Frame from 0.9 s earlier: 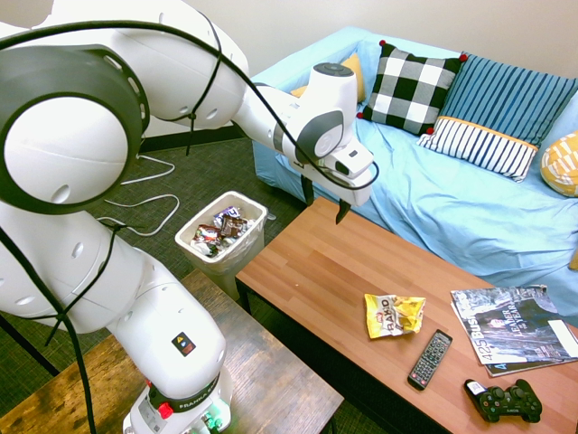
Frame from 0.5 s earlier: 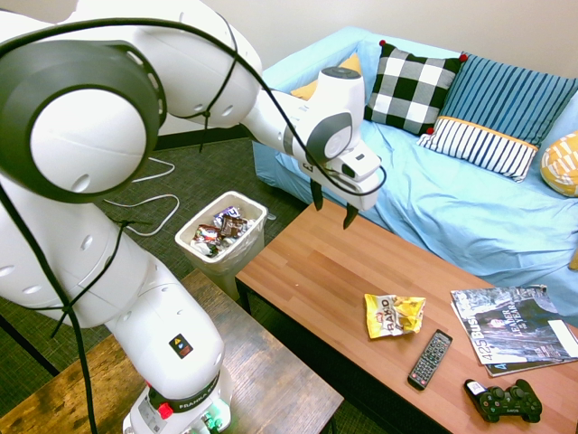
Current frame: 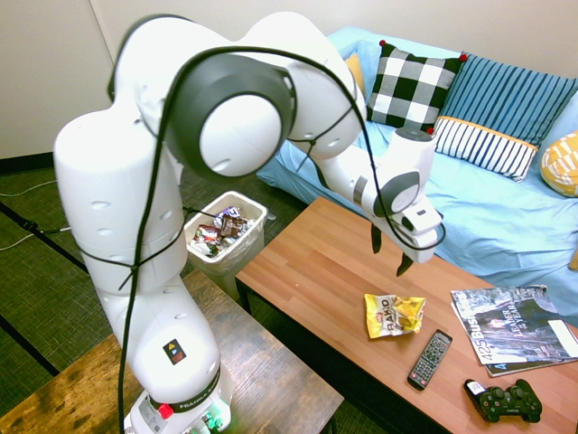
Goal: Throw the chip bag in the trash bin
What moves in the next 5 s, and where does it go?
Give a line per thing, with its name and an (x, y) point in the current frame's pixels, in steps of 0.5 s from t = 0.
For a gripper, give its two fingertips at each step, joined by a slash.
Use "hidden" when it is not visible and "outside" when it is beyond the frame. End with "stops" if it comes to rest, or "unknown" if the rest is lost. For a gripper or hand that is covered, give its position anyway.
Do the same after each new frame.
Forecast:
yellow chip bag: (394, 316) (394, 316) (393, 316) (391, 316) (392, 316) (388, 312) (334, 259) (280, 206) (234, 196) (222, 209) (221, 223)
gripper: (398, 271)/(377, 250) (413, 300)/(396, 278) (416, 312)/(401, 290) (414, 313)/(399, 291) (409, 308)/(401, 294) (408, 299)/(406, 295) (377, 232)/(377, 232) (285, 173)/(285, 173) (234, 179)/(234, 179) (226, 194)/(226, 194) (231, 195)/(228, 194)

